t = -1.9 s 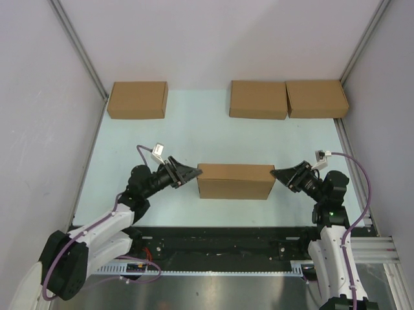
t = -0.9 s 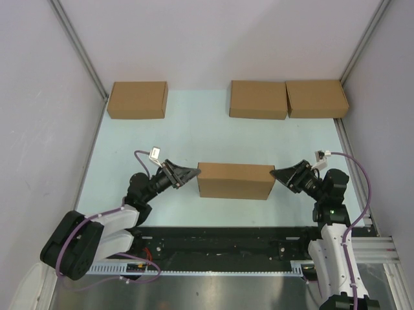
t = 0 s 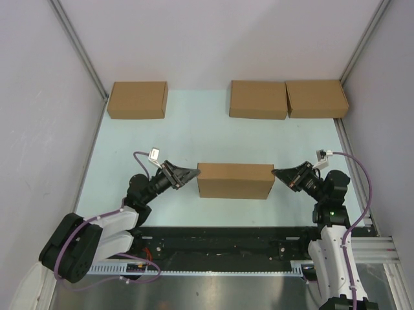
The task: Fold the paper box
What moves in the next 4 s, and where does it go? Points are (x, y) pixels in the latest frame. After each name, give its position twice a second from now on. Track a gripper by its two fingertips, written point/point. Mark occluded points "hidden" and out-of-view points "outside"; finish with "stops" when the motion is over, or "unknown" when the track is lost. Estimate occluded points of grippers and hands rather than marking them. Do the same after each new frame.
brown cardboard box: (235, 181) (235, 181) (231, 184) (227, 187) (224, 189) (224, 190) (224, 184) (222, 170) (222, 170)
robot's left gripper: (197, 172)/(199, 171) (196, 173)/(198, 173) (195, 181)/(195, 181) (193, 185)/(195, 185) (183, 190)/(194, 191) (184, 196)/(197, 195) (189, 196)/(202, 193) (187, 167)/(201, 162) (165, 151)/(184, 145)
robot's right gripper: (273, 173)/(273, 173) (272, 173)/(275, 175) (268, 180)/(271, 181) (264, 187)/(271, 191) (258, 212)/(270, 216) (256, 210)/(270, 214) (252, 187)/(263, 193) (247, 163)/(260, 169) (255, 148)/(272, 153)

